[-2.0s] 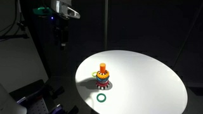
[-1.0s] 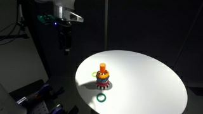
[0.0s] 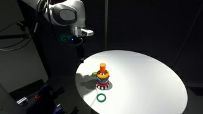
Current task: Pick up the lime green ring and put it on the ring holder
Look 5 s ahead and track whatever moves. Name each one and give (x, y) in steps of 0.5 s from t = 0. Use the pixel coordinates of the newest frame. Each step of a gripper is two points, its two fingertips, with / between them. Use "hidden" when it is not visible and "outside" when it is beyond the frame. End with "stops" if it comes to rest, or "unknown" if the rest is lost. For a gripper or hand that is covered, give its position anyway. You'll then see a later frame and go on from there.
gripper: (81, 63)/(79, 58) (91, 65)/(88, 60) (94, 64)/(91, 60) (94, 64)/(91, 60) (94, 67)/(91, 63) (95, 71)/(92, 66) (96, 73)/(93, 68) (97, 75)/(94, 70) stops

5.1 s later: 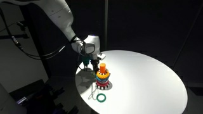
lime green ring: (95, 74) (96, 72) (98, 69) (100, 62) (101, 56) (102, 56) (101, 60) (101, 64) (102, 65) (103, 65) (104, 65)
gripper: (97, 77)/(95, 71) (97, 76)/(96, 72) (100, 71)/(98, 67) (101, 65)/(99, 61) (104, 58)/(101, 54) (104, 57)/(102, 53) (103, 63)/(101, 58) (102, 68)/(101, 63) (104, 69)/(103, 64) (106, 68)/(104, 63) (106, 68)/(104, 63)

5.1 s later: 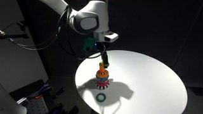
lime green ring: (104, 65) (104, 64) (103, 64) (103, 68) (103, 72) stops
gripper: (106, 68)/(104, 62) (105, 68)/(104, 62) (104, 67)/(103, 62) (103, 69)/(102, 62) (102, 70)/(100, 62) (101, 71)/(97, 64) (96, 75)/(92, 67) (94, 83)/(89, 74) (94, 92)/(89, 82) (96, 96)/(91, 86) (97, 96)/(91, 86)

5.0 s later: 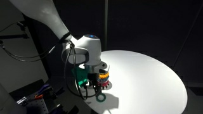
dark green ring: (101, 98) (101, 98) (101, 98) (101, 98) (101, 98) (101, 97) (102, 96) (103, 92) (104, 83) (105, 74) (106, 66)
gripper: (97, 96)/(91, 86) (98, 96)/(92, 87) (101, 95)/(95, 86) (103, 98)/(97, 89) (104, 101)/(97, 91) (104, 102)/(98, 93) (105, 100)/(100, 93) (107, 95)/(102, 88) (107, 87)/(102, 81) (108, 78)/(103, 72) (110, 69)/(105, 64)

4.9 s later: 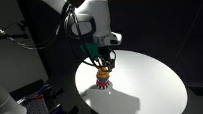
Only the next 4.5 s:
dark green ring: (106, 68) (106, 62) (104, 61) (103, 63) (103, 64) (102, 65) (102, 66) (103, 70) stops
gripper: (110, 72)/(104, 66) (110, 65)/(105, 60) (108, 64)/(103, 59) (107, 66)/(102, 61) (105, 67)/(101, 62) (105, 68)/(101, 63) (105, 69)/(101, 64) (105, 70)/(99, 63) (99, 71)/(93, 64) (96, 67)/(89, 61)

